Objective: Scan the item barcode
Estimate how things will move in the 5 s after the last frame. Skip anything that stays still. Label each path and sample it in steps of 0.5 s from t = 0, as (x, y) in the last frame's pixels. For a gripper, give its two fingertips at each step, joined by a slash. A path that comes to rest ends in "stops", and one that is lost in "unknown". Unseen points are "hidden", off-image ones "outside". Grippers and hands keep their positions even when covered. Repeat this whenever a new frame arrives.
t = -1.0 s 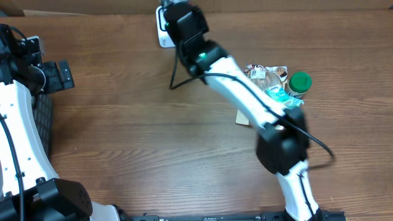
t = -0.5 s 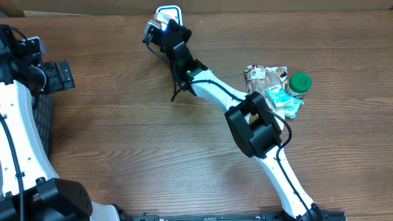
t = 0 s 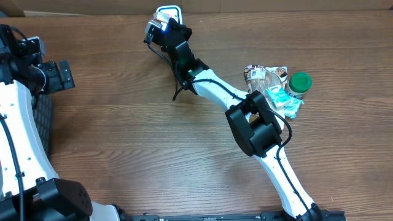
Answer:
small orange and white packet: (165, 17) (166, 13) (197, 22) (259, 62) (275, 89) (280, 91) stops
robot's right gripper: (176, 19)/(176, 19) (178, 17)/(178, 17) (213, 32)/(213, 32) (274, 84)/(274, 84) (278, 94)/(294, 99) (271, 105)/(307, 104) (286, 101)/(327, 100) (279, 112)/(315, 107) (271, 127)/(302, 122) stops

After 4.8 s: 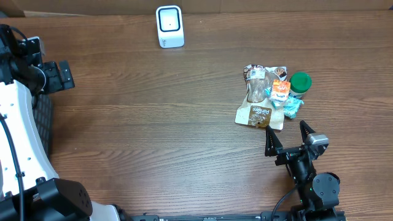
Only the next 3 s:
robot's left gripper: (36, 87)/(71, 78) (49, 72)/(90, 69) (75, 85)/(118, 89) (99, 121)/(134, 125) (103, 127)/(137, 131) stops

